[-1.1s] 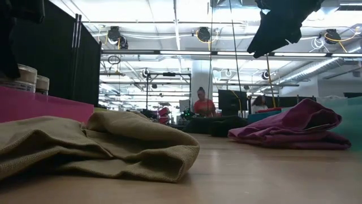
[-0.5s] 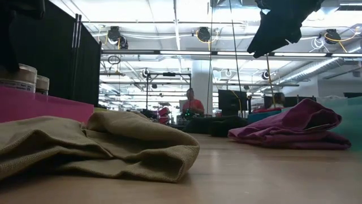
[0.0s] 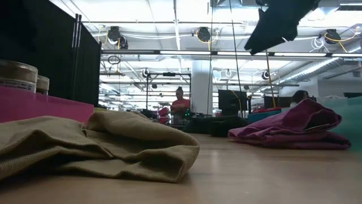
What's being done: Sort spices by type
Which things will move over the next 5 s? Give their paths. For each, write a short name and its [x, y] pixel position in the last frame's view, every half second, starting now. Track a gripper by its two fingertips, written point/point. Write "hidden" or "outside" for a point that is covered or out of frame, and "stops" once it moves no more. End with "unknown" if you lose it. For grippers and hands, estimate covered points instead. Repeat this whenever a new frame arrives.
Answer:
robot's left gripper: [30, 55]/[27, 41] outside [173, 4]/outside [124, 15]/[123, 3] [100, 38]/[99, 27] [98, 54]/[97, 44] [97, 57]/[98, 48] stops
robot's right gripper: [246, 50]/[252, 54] outside/[226, 3] outside outside/[273, 2] [290, 1]/[285, 10] [295, 5]/[290, 13] [291, 14]/[287, 23] stops

